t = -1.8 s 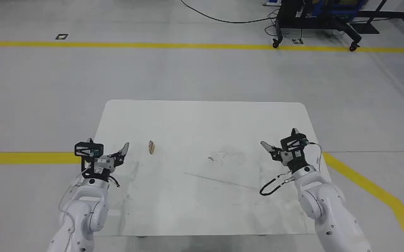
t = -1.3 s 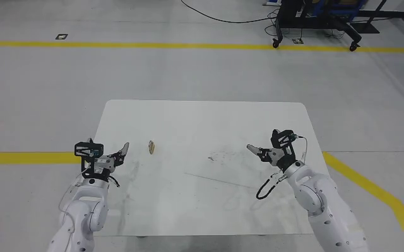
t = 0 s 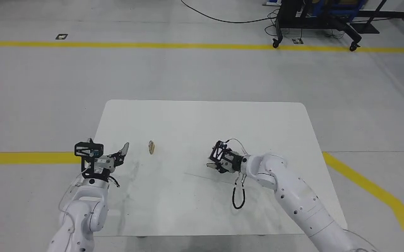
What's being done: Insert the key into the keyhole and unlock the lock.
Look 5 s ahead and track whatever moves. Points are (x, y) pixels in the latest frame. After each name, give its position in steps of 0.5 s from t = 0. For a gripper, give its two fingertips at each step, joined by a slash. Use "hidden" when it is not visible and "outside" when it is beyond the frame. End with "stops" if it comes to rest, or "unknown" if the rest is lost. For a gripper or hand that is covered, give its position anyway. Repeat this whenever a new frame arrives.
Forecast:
small silver key: (211, 158) hidden hidden (211, 154) (211, 154) (211, 154) (209, 155) (200, 150) (195, 145) (195, 128) (189, 135)
robot's left gripper: (95, 138)/(135, 143) (95, 138)/(135, 143) (95, 138)/(135, 143) (136, 132)/(173, 151) (172, 132)/(199, 159) (171, 137)/(193, 163) (148, 122)/(182, 143) (148, 122)/(182, 143) (146, 120)/(183, 140) (160, 133)/(181, 138) (177, 140)/(186, 141)
robot's right gripper: (208, 169)/(218, 150) (209, 158)/(209, 158) (212, 154)/(212, 154) (212, 154)/(212, 154) (212, 154)/(212, 154) (212, 154)/(212, 154) (212, 154)/(212, 154) (197, 145)/(197, 145) (197, 142)/(197, 141) (201, 123)/(201, 123) (195, 129)/(195, 129)

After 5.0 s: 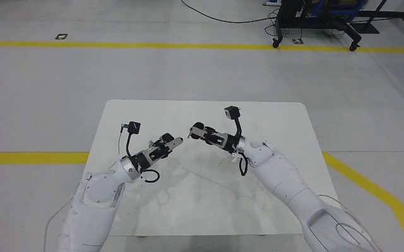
small silver key: (189, 135) (188, 136) (187, 138) (186, 139) (186, 139) (184, 137) (185, 140) (187, 151) (189, 162) stops
robot's left gripper: (177, 140)/(186, 141) (187, 142)/(191, 144) (190, 143)/(190, 143) (189, 142)/(189, 142) (189, 143)/(192, 144) (191, 144)/(191, 144) (184, 137)/(184, 137) (189, 146)/(189, 146) (189, 165)/(189, 165) (192, 169)/(192, 170) (191, 166)/(191, 167)
robot's right gripper: (195, 129)/(195, 129) (192, 130)/(192, 130) (190, 134)/(190, 134) (190, 136)/(190, 136) (190, 136)/(190, 136) (190, 136)/(190, 136) (193, 141)/(189, 134) (194, 151)/(192, 142) (193, 174)/(192, 160) (193, 172)/(192, 165) (193, 169)/(193, 169)

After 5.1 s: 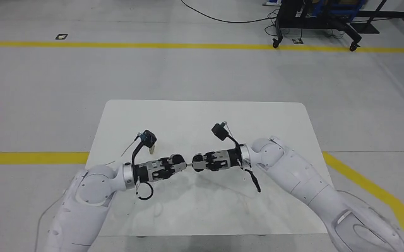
small silver key: (191, 164) (204, 137) (204, 136) (204, 136) (204, 136) (204, 136) (204, 136) (201, 133) (198, 130) (193, 131) (188, 131)
brass padlock: (151, 147) (151, 147) (151, 147) (151, 147) (151, 147) (156, 149) (165, 143) (168, 141) (172, 139) (170, 135) (168, 132)
robot's left gripper: (188, 163)/(191, 166) (140, 130)/(168, 145) (140, 137)/(170, 155) (151, 139)/(164, 145) (155, 141)/(159, 143) (156, 143)/(157, 143) (167, 137)/(167, 137) (171, 136)/(172, 136) (178, 129)/(178, 129) (173, 126)/(173, 126) (173, 128)/(173, 128)
robot's right gripper: (194, 167)/(194, 167) (207, 140)/(207, 140) (208, 139)/(208, 138) (208, 139)/(208, 138) (208, 139)/(208, 138) (208, 139)/(208, 138) (208, 139)/(208, 138) (206, 135)/(206, 135) (205, 130)/(205, 130) (195, 133)/(195, 133) (191, 133)/(191, 133)

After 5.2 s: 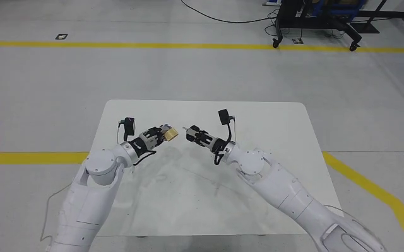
small silver key: (187, 129) (181, 133) (178, 134) (177, 133) (176, 131) (174, 132) (174, 131) (173, 132) (171, 132) (174, 130) (174, 129)
brass padlock: (169, 133) (167, 130) (166, 129) (166, 129) (163, 127) (163, 127) (163, 127) (163, 127) (163, 128) stops
robot's left gripper: (175, 128)/(175, 128) (171, 125)/(171, 125) stops
robot's right gripper: (190, 131)/(190, 131) (184, 135)/(184, 135) (181, 136)/(181, 136) (180, 135)/(180, 135) (180, 132)/(180, 132) (177, 132)/(177, 132) (178, 130)/(178, 130) (177, 131)/(177, 131) (174, 133)/(174, 133) (178, 129)/(178, 129) (188, 122)/(192, 132)

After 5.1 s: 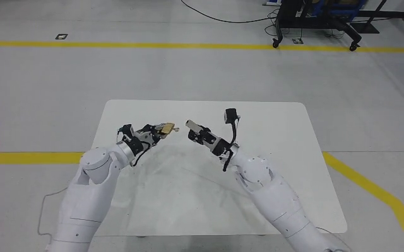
small silver key: (174, 129) (179, 132) (179, 132) (176, 126) (178, 121) (182, 124) (186, 128) (188, 132) (187, 133) stops
brass padlock: (165, 129) (170, 134) (171, 135) (170, 130) (174, 128) (177, 131) (178, 132) stops
robot's left gripper: (171, 127)/(171, 127) (178, 134)/(178, 134) (179, 135)/(179, 135) (180, 135)/(179, 135) (177, 128)/(177, 128) (181, 133)/(181, 133) (185, 138)/(185, 138) (182, 132)/(182, 132) stops
robot's right gripper: (192, 122)/(194, 131) (189, 130)/(186, 133) (186, 128)/(186, 128) (185, 127)/(185, 127) (193, 121)/(189, 128) (207, 120)/(205, 133) (198, 127)/(203, 142) (190, 135)/(193, 145) (191, 135)/(191, 142) (194, 131)/(192, 139) (191, 137)/(191, 138)

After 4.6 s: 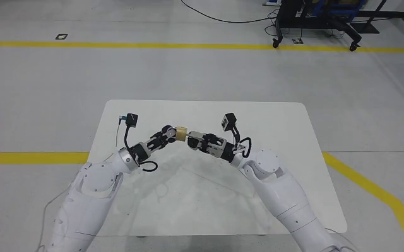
small silver key: (187, 135) (187, 136) (186, 138) (179, 140) (177, 139) (175, 139) (173, 139) stops
brass padlock: (179, 134) (178, 134) (177, 135) (173, 134) (171, 134) (168, 134) stops
robot's left gripper: (181, 131)/(182, 131) (181, 132)/(181, 132) (181, 132)/(181, 132) (178, 128)/(178, 128) (176, 130)/(176, 130) (176, 131)/(176, 130) (177, 131)/(177, 131) (174, 125)/(174, 124) (176, 127)/(176, 127) stops
robot's right gripper: (193, 132)/(192, 139) (190, 138)/(190, 138) (191, 137)/(190, 139) (194, 133)/(189, 144) (187, 140)/(187, 141) (177, 142)/(177, 142) (177, 137)/(177, 137) (179, 141)/(174, 148) (178, 134)/(173, 143) (175, 138)/(175, 138) (171, 140)/(169, 146)

